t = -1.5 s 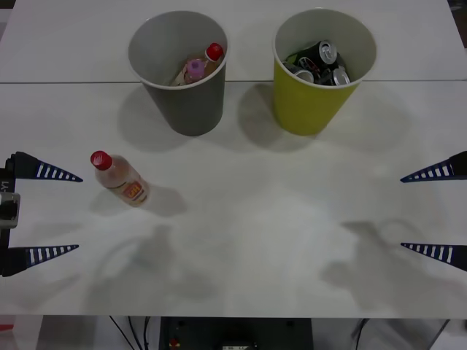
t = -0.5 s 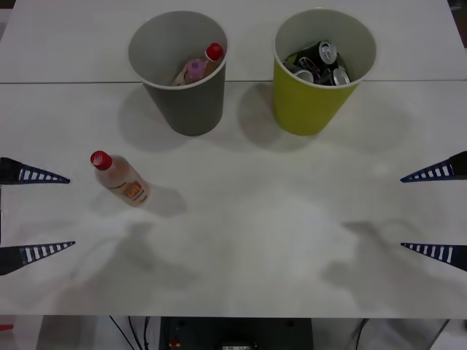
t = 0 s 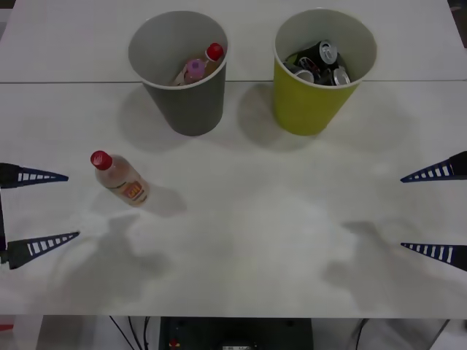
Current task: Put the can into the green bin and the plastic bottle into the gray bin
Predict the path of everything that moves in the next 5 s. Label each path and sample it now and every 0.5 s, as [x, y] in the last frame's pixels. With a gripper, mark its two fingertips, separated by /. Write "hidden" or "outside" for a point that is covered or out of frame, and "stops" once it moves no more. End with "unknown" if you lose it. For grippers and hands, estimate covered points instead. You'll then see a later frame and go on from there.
clear plastic bottle with red cap: [122, 180] [122, 180] [122, 180] [122, 180] [122, 180] [122, 180] [123, 180] [120, 179] [101, 171] [72, 153] [45, 122]
robot's left gripper: [75, 234]/[65, 183] [86, 230]/[70, 184] [98, 220]/[78, 179] [114, 211]/[91, 173] [130, 203]/[106, 166] [142, 196]/[118, 160] [139, 184]/[130, 171] [137, 182]/[131, 173] [119, 177]/[115, 169] [89, 163]/[85, 156] [63, 134]/[58, 127]

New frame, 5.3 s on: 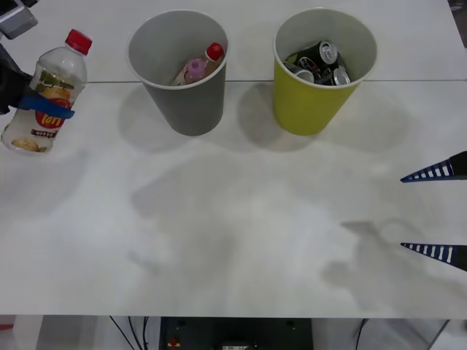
clear plastic bottle with red cap: [47, 96] [80, 46] [127, 16] [161, 7] [168, 20] [168, 37] [169, 52] stops
robot's left gripper: [64, 112]/[57, 104] [92, 59]/[85, 50] [141, 19]/[133, 9] [176, 12]/[168, 3] [186, 11]/outside [160, 40]/[128, 5] [107, 80]/[84, 42] [77, 132]/[64, 81] [68, 177]/[65, 122] [70, 199]/[68, 144] [68, 211]/[69, 154]

